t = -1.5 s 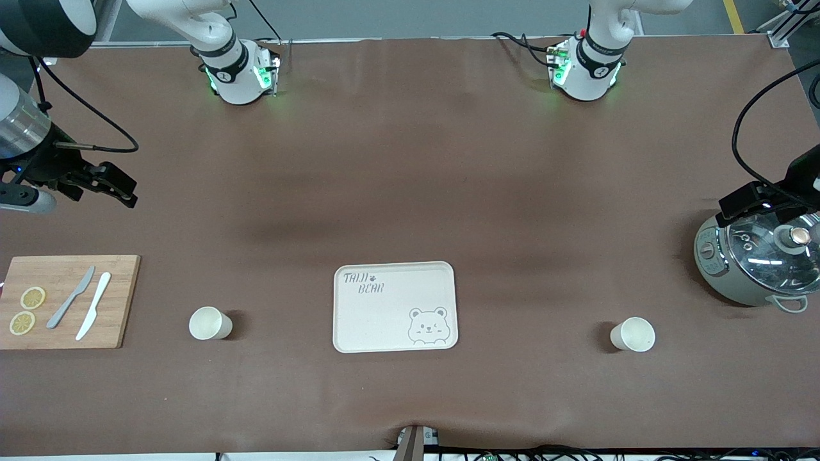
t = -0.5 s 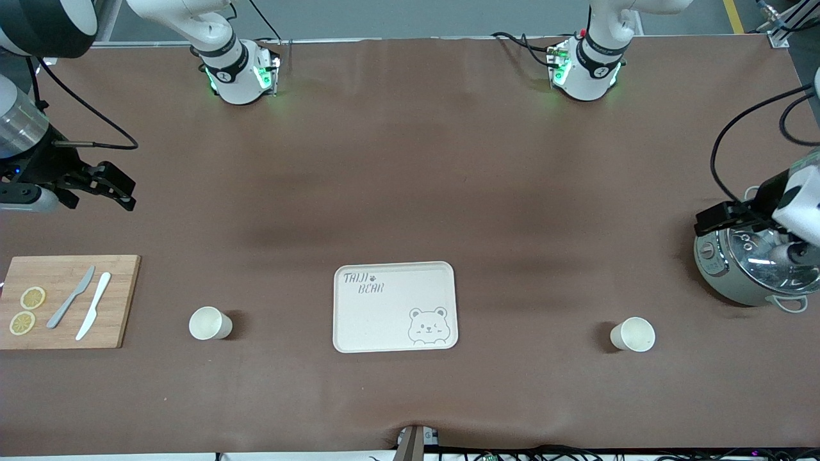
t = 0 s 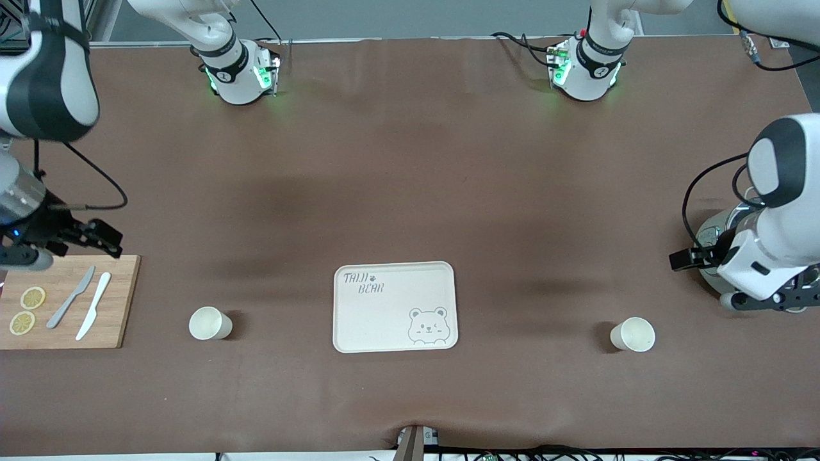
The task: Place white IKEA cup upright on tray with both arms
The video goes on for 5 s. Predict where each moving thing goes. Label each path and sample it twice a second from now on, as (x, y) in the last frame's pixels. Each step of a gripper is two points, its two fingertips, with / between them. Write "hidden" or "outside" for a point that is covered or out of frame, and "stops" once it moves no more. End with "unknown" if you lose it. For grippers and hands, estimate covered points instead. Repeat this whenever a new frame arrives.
white cup: (210, 324) (210, 324) (210, 324) (210, 324) (210, 324) (210, 324) (210, 325) (208, 328) (219, 329) (255, 325) (291, 320)
white cup: (633, 334) (633, 334) (633, 334) (633, 334) (633, 334) (634, 335) (635, 336) (634, 335) (629, 337) (611, 332) (592, 328)
robot's left gripper: (677, 266)/(725, 262) (666, 301)/(713, 298) (659, 328)/(703, 325) (645, 335)/(685, 330) (634, 336)/(670, 331) (626, 336)/(660, 331) (635, 337)/(646, 335) (640, 336)/(641, 336) (650, 343)/(651, 343) (653, 338)/(655, 337) (626, 330)/(628, 329)
robot's right gripper: (68, 252)/(118, 253) (116, 294)/(158, 296) (145, 319)/(183, 321) (155, 326)/(192, 328) (169, 327)/(205, 329) (173, 329)/(209, 330) (181, 330)/(208, 330) (195, 331)/(198, 331) (197, 332)/(199, 332) (198, 320)/(200, 320) (280, 312)/(281, 313)

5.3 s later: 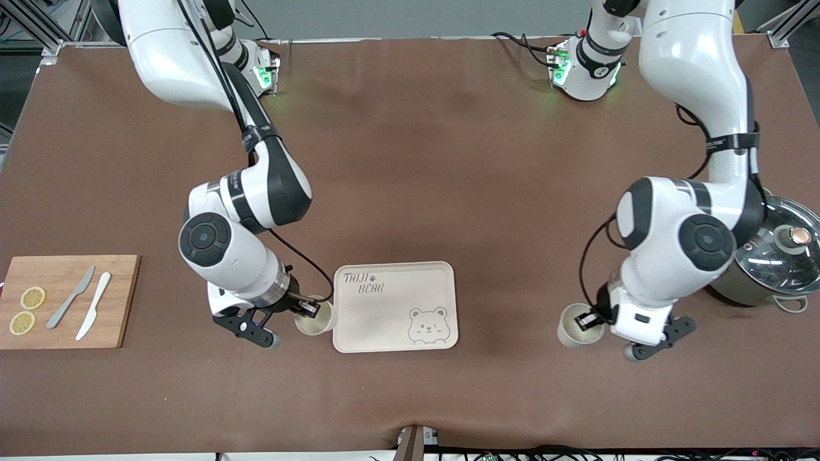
white cup: (315, 318) (333, 313) (346, 309) (354, 304) stops
white cup: (579, 325) (522, 311) (479, 300) (445, 292) (430, 286) stops
robot's left gripper: (585, 324)/(586, 323) (533, 310)/(534, 309) (471, 298)/(472, 297) (443, 290)/(444, 289) (438, 284)/(439, 283) (432, 286)/(442, 278) (424, 300)/(451, 278) (469, 314)/(497, 287) (514, 301)/(549, 277) (584, 287)/(625, 268) (654, 261)/(702, 251)
robot's right gripper: (306, 311)/(307, 312) (327, 314)/(329, 315) (346, 302)/(347, 302) (347, 300)/(348, 301) (346, 300)/(347, 300) (338, 298)/(354, 304) (318, 290)/(351, 302) (262, 247)/(301, 260) (161, 178)/(206, 186) (60, 151)/(103, 157) (31, 155)/(79, 160)

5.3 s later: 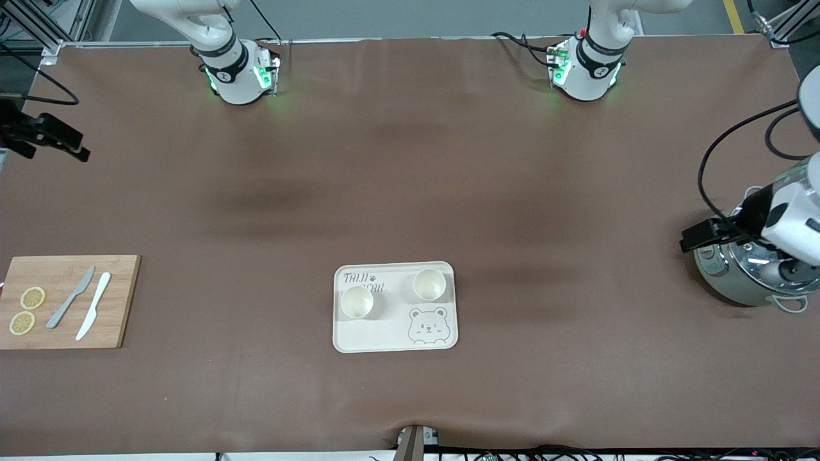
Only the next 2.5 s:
robot's left gripper: (686, 247)/(735, 240) (705, 212)/(755, 207) (714, 181)/(764, 177) (725, 192)/(779, 188) (732, 197)/(786, 192) (732, 197)/(786, 192)
robot's right gripper: (40, 154)/(90, 157) (76, 144)/(125, 142) (68, 157)/(118, 156) (30, 190)/(86, 188) (27, 192)/(73, 194) (52, 190)/(99, 192)

